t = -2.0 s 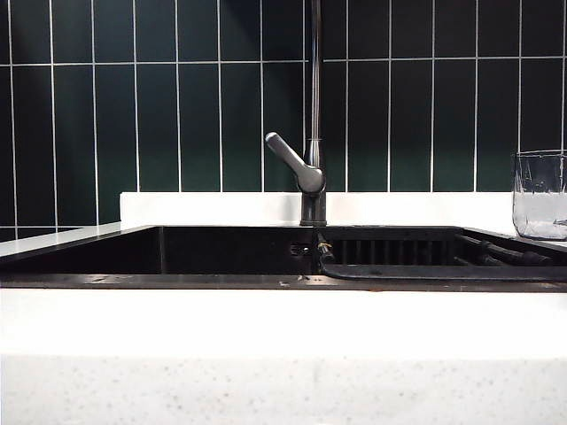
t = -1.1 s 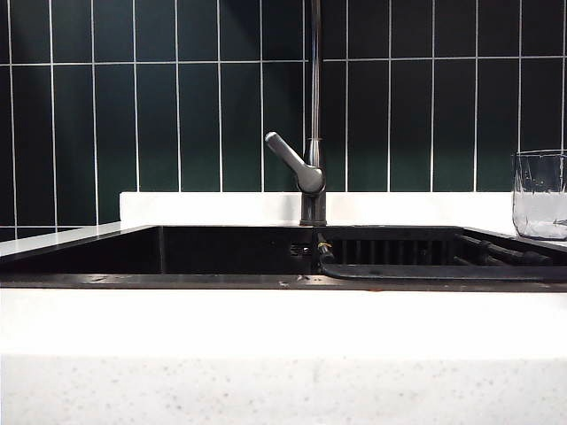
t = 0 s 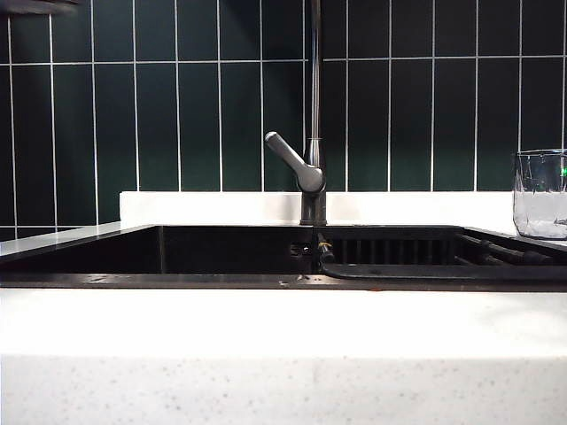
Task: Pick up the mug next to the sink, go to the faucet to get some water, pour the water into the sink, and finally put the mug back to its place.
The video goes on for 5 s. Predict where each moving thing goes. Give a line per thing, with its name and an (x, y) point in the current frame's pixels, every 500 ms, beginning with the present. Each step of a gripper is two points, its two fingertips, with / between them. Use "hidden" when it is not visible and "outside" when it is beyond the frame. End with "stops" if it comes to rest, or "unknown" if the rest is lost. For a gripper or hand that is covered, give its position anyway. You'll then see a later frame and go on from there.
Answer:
clear glass mug: (544, 195) (544, 195) (544, 195) (544, 195) (544, 195) (541, 194) (535, 193) (538, 194) (543, 193) (548, 193) (475, 132)
robot's left gripper: outside (115, 12)/(122, 5) (117, 11)/(123, 5) outside outside (123, 12)/(129, 6) (125, 16)/(132, 9) (125, 22)/(132, 16) (125, 26)/(132, 20) (126, 30)/(133, 24) (142, 77)/(148, 71)
robot's right gripper: outside outside outside outside outside outside (551, 213)/outside (555, 209)/outside outside outside (538, 121)/(539, 122)

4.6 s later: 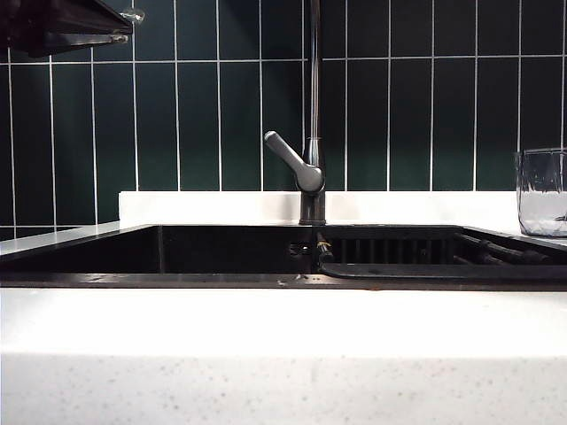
clear glass mug: (547, 192) (456, 116) (373, 57) (321, 48) (304, 24) (296, 7) (297, 17) (297, 28) (297, 31) stops
robot's left gripper: (126, 31)/(133, 25) (146, 85)/(152, 79) (155, 70)/(160, 64) (154, 72)/(159, 66) (156, 79)/(161, 74) (159, 96)/(164, 91) (201, 117)/(205, 112) (223, 159)/(237, 138) (259, 142)/(268, 124) (275, 146)/(284, 129) (275, 141)/(283, 129)
robot's right gripper: outside (507, 115)/(508, 116) (368, 73)/(369, 74) (333, 66)/(334, 67) (320, 54)/(321, 55) (317, 24)/(318, 25) (316, 33)/(317, 34) (315, 45)/(316, 46) stops

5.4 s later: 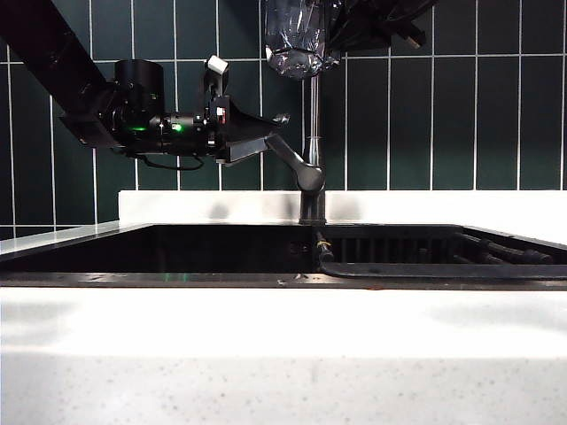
clear glass mug: (298, 34) (299, 35) (299, 37) (299, 38) (299, 39) (299, 40) (299, 40) (298, 42) stops
robot's left gripper: (280, 140)/(287, 128) (286, 140)/(290, 127) (287, 139)/(290, 126) (278, 144)/(291, 135) (277, 150)/(290, 142) (276, 151)/(290, 144) (273, 153)/(289, 146) (273, 156)/(292, 150) (271, 145)/(289, 139) (254, 159)/(268, 151) (243, 156)/(248, 148)
robot's right gripper: (315, 49)/(316, 50) (315, 50)/(316, 51) (316, 53)/(317, 54) (316, 54)/(317, 55) (316, 54)/(317, 55) (316, 55)/(317, 55) (316, 55)/(317, 56) (316, 54)/(317, 55) (314, 59)/(315, 60) stops

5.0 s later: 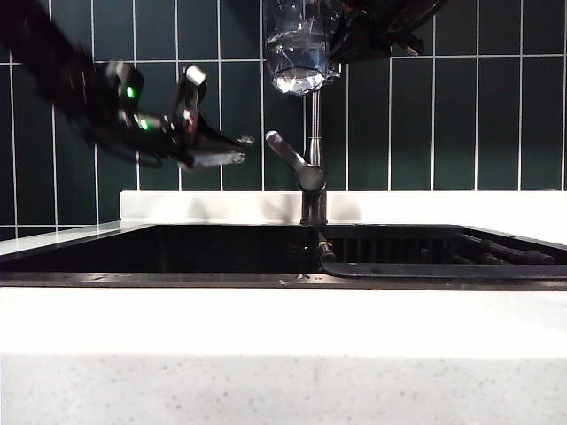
clear glass mug: (298, 46) (294, 43) (293, 44) (292, 44) (297, 54) (315, 56) (342, 98) (372, 141) (386, 156) (405, 150) (433, 148)
robot's left gripper: (244, 156)/(248, 149) (225, 134)/(224, 134) (210, 77)/(210, 77) (183, 31)/(183, 31) (197, 23)/(197, 23) (207, 35)/(207, 35) (210, 19)/(210, 19) (198, 23)/(198, 23) (197, 34)/(197, 34) (196, 53)/(196, 53) (196, 54)/(196, 54)
robot's right gripper: (314, 61)/(315, 62) (309, 60)/(310, 61) (307, 62)/(308, 63) (305, 63)/(306, 64) (307, 74)/(308, 75) (324, 74)/(325, 75) (350, 100)/(352, 100) (374, 140)/(375, 140) (381, 140)/(382, 139) (378, 125)/(378, 123) (393, 125)/(393, 124)

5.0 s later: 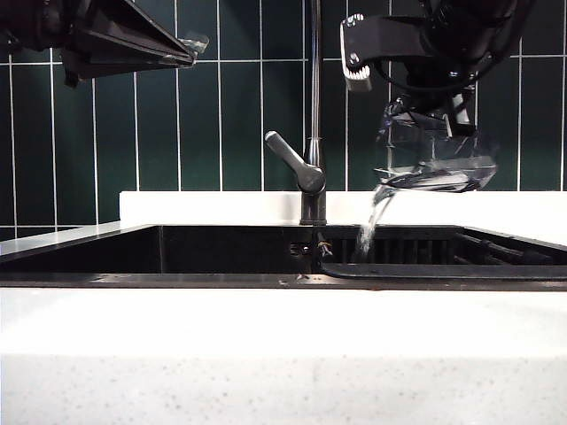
clear glass mug: (432, 149) (433, 137) (415, 127) (390, 121) (401, 65) (481, 46) (527, 112) (532, 154) (541, 148) (541, 164) (540, 175)
robot's left gripper: (196, 55)/(196, 55) (196, 56)/(196, 56) (196, 55)/(196, 55) (196, 55)/(196, 55) (198, 34)/(198, 34) (196, 21)/(196, 21) (203, 42)/(203, 42) (205, 42)/(205, 42) (205, 37)/(205, 37) stops
robot's right gripper: (393, 125)/(393, 124) (401, 123)/(401, 121) (374, 102)/(373, 100) (375, 92)/(376, 91) (416, 54)/(418, 54) (510, 56)/(511, 56) (555, 130)/(557, 130) (561, 161)/(563, 161) (562, 160)/(563, 161) (561, 171)/(562, 171) (560, 188)/(561, 188)

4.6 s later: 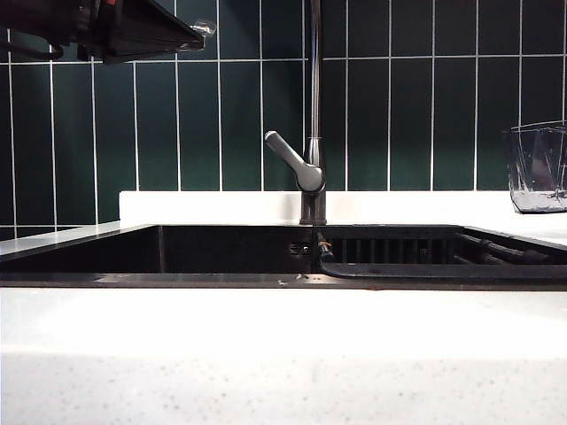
clear glass mug: (541, 167) (540, 177) (538, 187) (537, 193) stops
robot's right gripper: (561, 172)/(562, 172) (560, 185)/(561, 185) (558, 195)/(559, 195) (555, 200)/(556, 200) (555, 200)/(556, 200) (558, 203)/(564, 204) (556, 210)/outside (556, 210)/outside (557, 217)/outside (564, 216)/outside outside

